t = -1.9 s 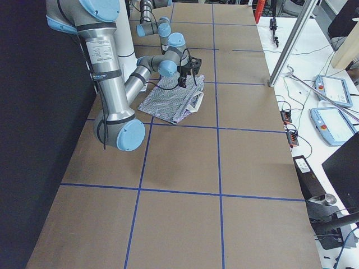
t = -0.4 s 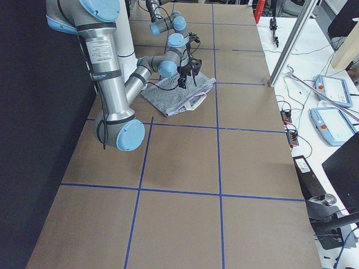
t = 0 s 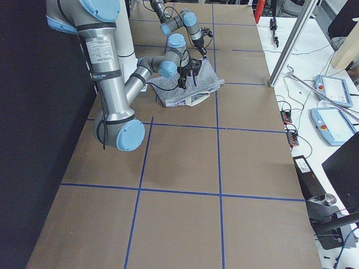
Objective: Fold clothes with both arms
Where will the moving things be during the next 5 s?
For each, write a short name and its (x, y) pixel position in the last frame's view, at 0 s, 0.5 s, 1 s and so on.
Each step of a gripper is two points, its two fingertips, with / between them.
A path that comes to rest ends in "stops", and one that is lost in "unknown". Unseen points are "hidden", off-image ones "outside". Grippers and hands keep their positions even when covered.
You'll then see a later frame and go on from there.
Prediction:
striped shirt: (187, 84) (196, 83) (203, 82) stops
robot's left gripper: (205, 59)/(205, 59) (224, 62)/(224, 62) (231, 66)/(231, 67) (236, 61)/(238, 64) (234, 57)/(237, 61) (227, 48)/(228, 54) (219, 43)/(218, 49) (215, 41)/(215, 46) stops
robot's right gripper: (189, 77)/(185, 88) (189, 77)/(185, 88) (189, 76)/(184, 88) (188, 76)/(184, 88) (191, 78)/(187, 89) (191, 79)/(188, 89) (186, 79)/(186, 88) (182, 82)/(183, 90) (181, 85)/(182, 91) stops

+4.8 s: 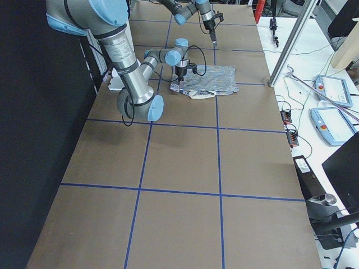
robot's right gripper: (180, 86)/(181, 93) (179, 88)/(180, 94) (179, 90)/(180, 96) (180, 98)/(181, 104) (187, 90)/(189, 96) (190, 87)/(192, 92) (188, 89)/(191, 94) (188, 90)/(190, 96) (187, 91)/(189, 96) (188, 93)/(190, 98) (193, 100)/(196, 106)

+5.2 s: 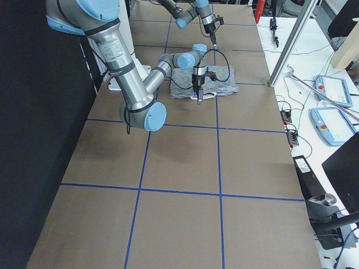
robot's left gripper: (216, 46)/(216, 50) (216, 45)/(216, 49) (216, 45)/(216, 49) (216, 45)/(216, 49) (216, 45)/(216, 49) (216, 45)/(216, 49) (215, 46)/(216, 49) (196, 53)/(199, 57) (173, 58)/(178, 64) (171, 62)/(177, 68) (173, 62)/(180, 68)
robot's right gripper: (196, 98)/(199, 104) (210, 86)/(214, 92) (215, 84)/(219, 90) (213, 87)/(216, 93) (214, 91)/(218, 96) (224, 99)/(229, 105) (229, 97)/(235, 104) (218, 88)/(222, 97) (211, 85)/(212, 94) stops

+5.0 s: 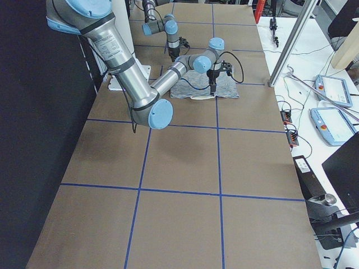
robot's right gripper: (210, 84)/(212, 94) (210, 84)/(211, 94) (210, 84)/(211, 94) (210, 85)/(211, 94) (210, 85)/(211, 94) (210, 85)/(211, 95) (210, 85)/(211, 95) (201, 81)/(199, 90) (183, 76)/(176, 84) (177, 80)/(168, 87) (177, 84)/(168, 89)

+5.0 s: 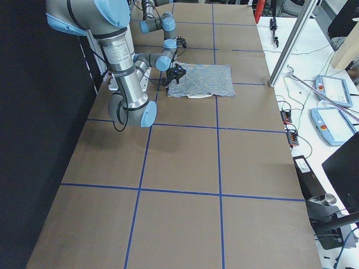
striped shirt: (201, 81) (201, 81) (201, 81) (200, 81) (200, 81) (201, 81) (202, 81) (204, 81) (208, 81) (211, 81) (213, 81)
robot's left gripper: (174, 66)/(174, 67) (174, 66)/(174, 66) (174, 66)/(174, 66) (174, 66)/(174, 66) (171, 64)/(172, 65) (170, 64)/(170, 64) (177, 62)/(178, 62) (180, 63)/(180, 63) (191, 62)/(191, 63) (217, 57)/(219, 58) (222, 49)/(228, 54)
robot's right gripper: (177, 84)/(168, 89) (176, 85)/(168, 90) (173, 88)/(171, 88) (173, 85)/(172, 85) (171, 82)/(170, 82) (170, 80)/(170, 80) (182, 81)/(182, 82) (188, 80)/(187, 81) (194, 81)/(194, 81) (221, 79)/(220, 80) (236, 79)/(230, 88)

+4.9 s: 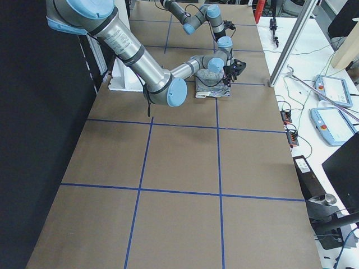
robot's left gripper: (222, 50)/(227, 54) (221, 50)/(227, 54) (222, 38)/(226, 42) (226, 12)/(227, 17) outside outside outside outside stops
robot's right gripper: (235, 80)/(230, 87) (235, 78)/(230, 87) (236, 78)/(234, 87) (241, 107)/(244, 119) (228, 154)/(234, 172) (211, 173)/(216, 193) (200, 175)/(203, 196) (198, 173)/(200, 194) (206, 166)/(207, 186) stops

